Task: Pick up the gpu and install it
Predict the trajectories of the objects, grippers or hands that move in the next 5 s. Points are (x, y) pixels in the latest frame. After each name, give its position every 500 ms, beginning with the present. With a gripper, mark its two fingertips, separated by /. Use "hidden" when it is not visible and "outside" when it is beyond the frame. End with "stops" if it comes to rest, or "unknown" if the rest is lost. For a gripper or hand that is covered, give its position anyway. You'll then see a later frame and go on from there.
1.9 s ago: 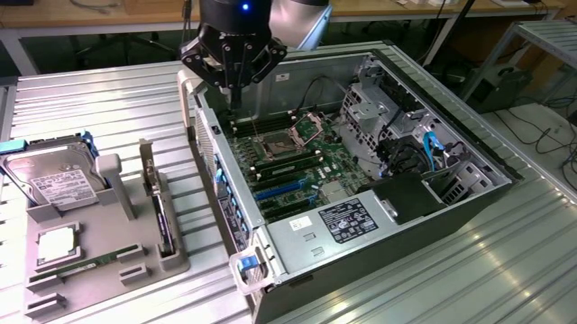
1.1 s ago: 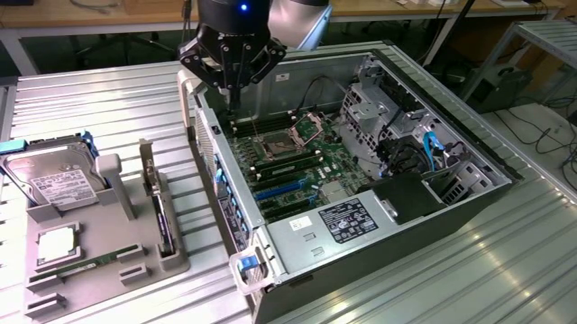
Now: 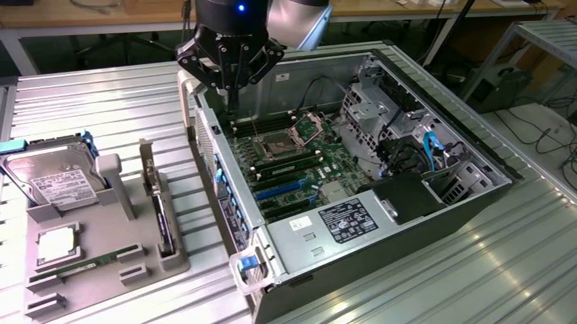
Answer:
black two-finger gripper: (230, 109)/(235, 109) (229, 109)/(234, 109) (228, 110)/(234, 110) (227, 110)/(232, 110) (226, 111)/(231, 111) (225, 112)/(230, 111) (223, 112)/(229, 111) (222, 113)/(227, 112) stops

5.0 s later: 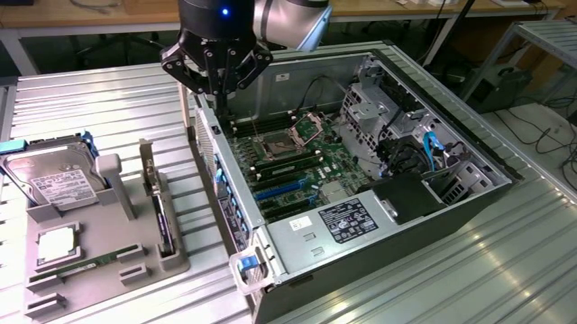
black two-finger gripper: (219, 114)/(225, 113) (218, 115)/(223, 114) (217, 115)/(222, 115) (215, 116)/(221, 115) (214, 117)/(220, 116) (212, 117)/(218, 117) (210, 118)/(216, 117) (207, 119)/(214, 118) (205, 120)/(211, 119) (201, 122)/(208, 121) (193, 125)/(200, 124)

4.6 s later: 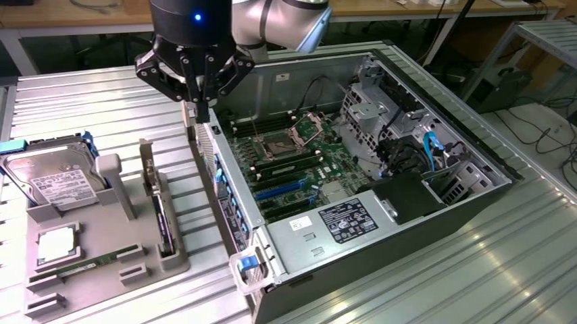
black two-finger gripper: (200, 122)/(206, 122) (191, 126)/(198, 125) (183, 129)/(191, 128) (177, 131)/(185, 130) (172, 134)/(179, 133) (167, 136)/(174, 135) (162, 138)/(170, 137) (158, 140)/(165, 139) (153, 142)/(160, 141) (149, 144)/(156, 143) (143, 144)/(151, 143)

